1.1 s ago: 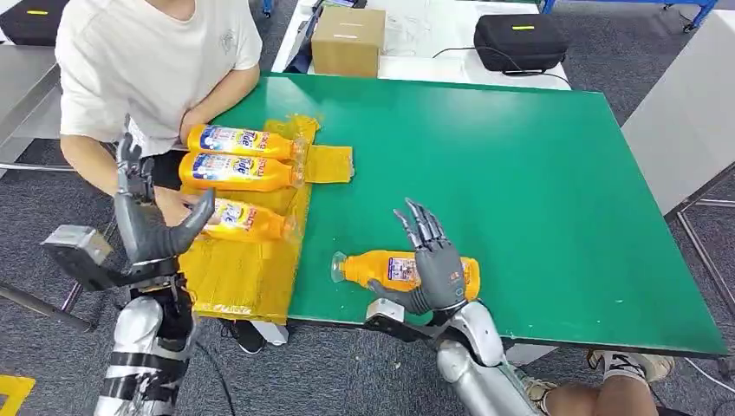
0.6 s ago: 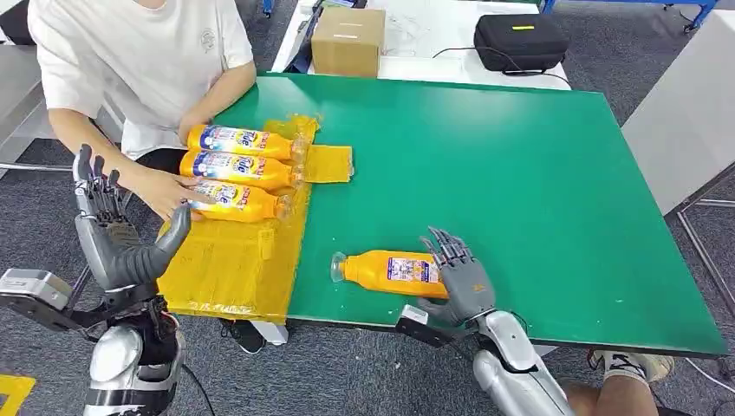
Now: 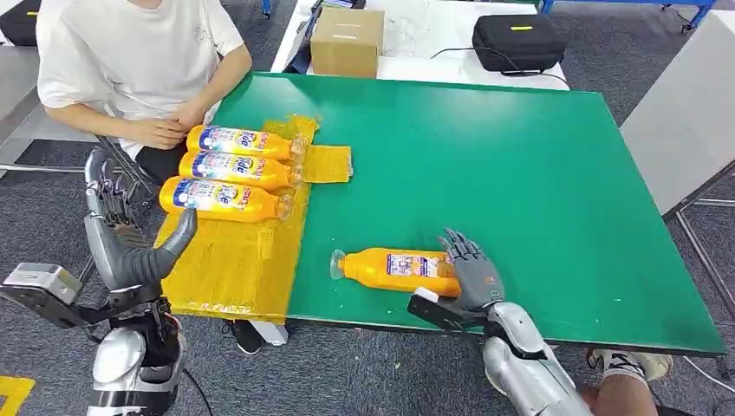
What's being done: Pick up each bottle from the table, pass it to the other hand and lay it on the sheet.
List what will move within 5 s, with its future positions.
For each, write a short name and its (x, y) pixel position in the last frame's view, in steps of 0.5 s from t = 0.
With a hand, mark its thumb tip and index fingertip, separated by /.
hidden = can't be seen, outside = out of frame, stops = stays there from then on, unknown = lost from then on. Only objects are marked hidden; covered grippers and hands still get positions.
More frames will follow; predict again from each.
orange detergent bottle: (405, 271) (403, 253) (401, 250) (400, 240) (390, 218) (315, 247) (273, 262) (265, 253) (261, 246) (255, 222) (251, 214)
left robot hand: (191, 210)/(97, 149) (199, 214)/(110, 159) (203, 214)/(118, 159) (234, 239)/(174, 180) (304, 303)/(286, 237) (332, 316)/(311, 240) (326, 303)/(302, 228) (313, 297)/(289, 225) (310, 295)/(288, 226) (292, 268)/(249, 212) (271, 250)/(221, 205)
right robot hand: (423, 295)/(441, 238) (421, 279)/(439, 236) (422, 275)/(435, 238) (417, 276)/(432, 236) (397, 278)/(421, 228) (348, 306)/(356, 245) (317, 325)/(318, 255) (300, 333)/(307, 245) (302, 333)/(317, 246) (344, 322)/(346, 258) (364, 315)/(367, 258)
human hand on the left: (180, 124)/(186, 134) (174, 137)/(178, 148) (177, 140)/(182, 151) (177, 142)/(183, 152) (176, 141)/(183, 150) (177, 141)/(184, 150) (177, 139)/(183, 149) (175, 138)/(181, 148) stops
human hand on the right: (171, 118)/(179, 132) (177, 128)/(179, 142) stops

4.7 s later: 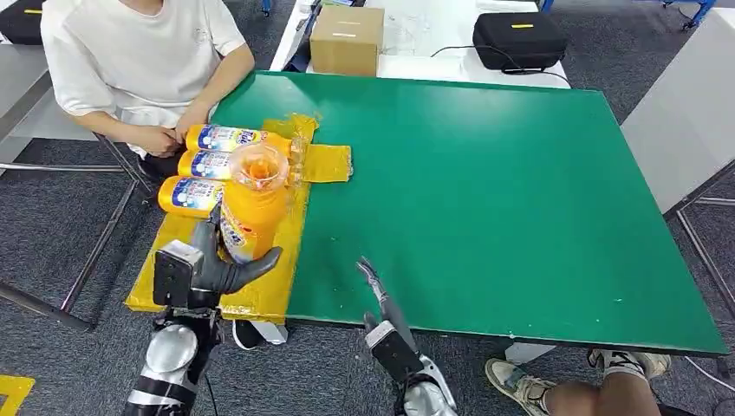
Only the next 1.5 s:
orange detergent bottle: (253, 207) (249, 219) (246, 231) (242, 242)
left robot hand: (279, 249)/(220, 203) (265, 251)/(222, 206) (251, 252)/(224, 210) (238, 253)/(225, 213)
right robot hand: (367, 316)/(359, 263) (362, 314)/(372, 254) (356, 312)/(384, 245) (350, 310)/(396, 236)

